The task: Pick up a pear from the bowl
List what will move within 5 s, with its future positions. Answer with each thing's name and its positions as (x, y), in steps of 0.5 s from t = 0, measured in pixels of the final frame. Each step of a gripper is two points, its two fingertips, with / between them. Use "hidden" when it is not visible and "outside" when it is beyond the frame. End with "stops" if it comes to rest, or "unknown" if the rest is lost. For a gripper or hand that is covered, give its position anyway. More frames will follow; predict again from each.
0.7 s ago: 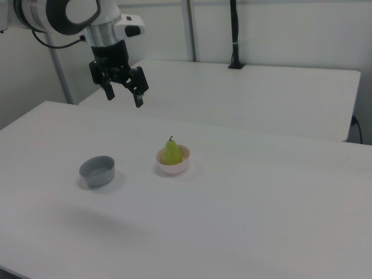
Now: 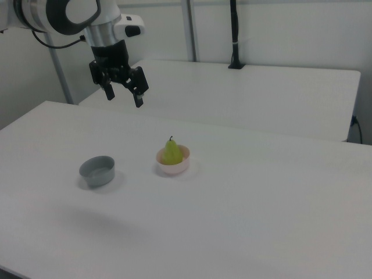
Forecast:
green pear: (172, 153) (172, 153) (172, 153) (172, 153) (172, 153) (172, 153) (172, 153) (171, 153) (172, 146) (170, 135) (184, 133)
gripper: (140, 105)/(114, 99) (142, 106)/(115, 100) (163, 108)/(134, 106) (174, 122)/(149, 119) (176, 135)/(154, 131) (182, 143)/(161, 139) (183, 149)/(163, 145) (177, 150)/(166, 148) (178, 141)/(167, 140) (179, 126)/(167, 124) (183, 123)/(169, 122)

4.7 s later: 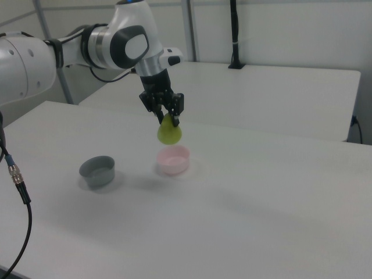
green pear: (169, 130) (195, 135) (220, 141) (240, 164) (250, 185) (251, 191) stops
gripper: (177, 125)/(164, 123) (193, 123)/(178, 123) (227, 128)/(211, 128) (250, 159)/(235, 158) (259, 181)/(244, 179) (259, 184)/(244, 182) (266, 179)/(238, 176) (252, 160)/(223, 157) (210, 134)/(181, 130) (172, 115)/(146, 108) (145, 110)/(118, 105)

